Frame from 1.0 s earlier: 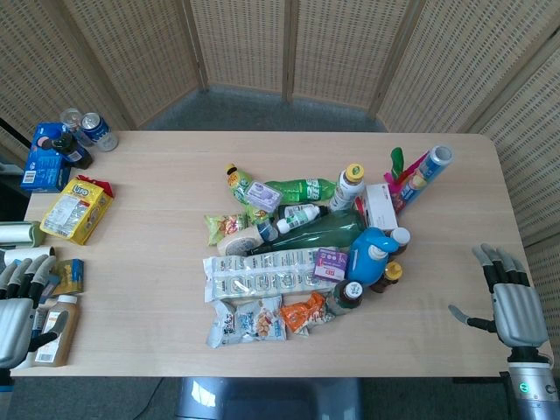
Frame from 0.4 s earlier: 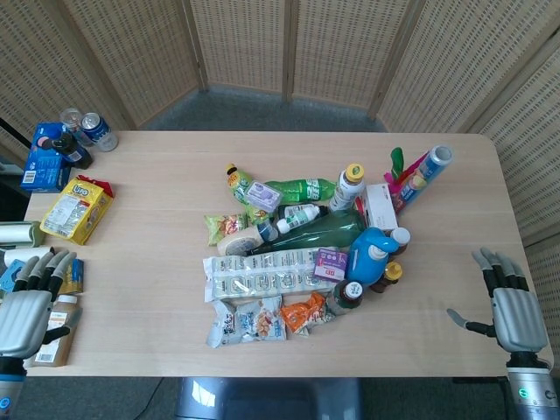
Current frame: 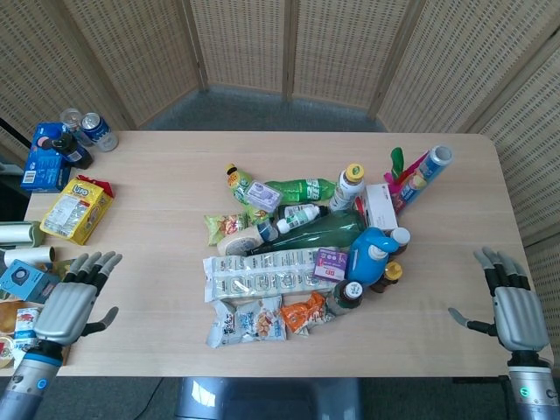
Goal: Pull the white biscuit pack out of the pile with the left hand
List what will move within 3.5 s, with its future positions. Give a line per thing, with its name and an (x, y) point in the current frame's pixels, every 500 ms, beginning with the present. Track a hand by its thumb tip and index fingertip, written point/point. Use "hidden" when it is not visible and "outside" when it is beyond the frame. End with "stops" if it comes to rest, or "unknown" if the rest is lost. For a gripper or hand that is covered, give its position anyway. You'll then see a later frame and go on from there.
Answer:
white biscuit pack: (270, 273) (270, 273) (271, 273) (270, 272) (256, 270) (226, 261) (217, 244) (210, 211)
small purple box: (330, 264) (330, 264) (330, 264) (328, 264) (312, 265) (290, 269) (296, 281) (298, 285)
green soda bottle: (303, 191) (303, 191) (303, 191) (303, 190) (303, 183) (303, 168) (302, 152) (301, 139)
left robot hand: (117, 308)/(122, 255) (182, 302)/(194, 255) (208, 300)/(221, 254) (216, 297)/(227, 251) (199, 288)/(208, 249) (166, 275)/(175, 240) (156, 260)/(165, 225) (131, 235)/(139, 196)
right robot hand: (449, 309)/(474, 251) (460, 313)/(488, 255) (467, 315)/(497, 258) (471, 317)/(503, 261) (470, 316)/(502, 260) (462, 314)/(492, 257) (460, 313)/(490, 257) (457, 313)/(486, 257)

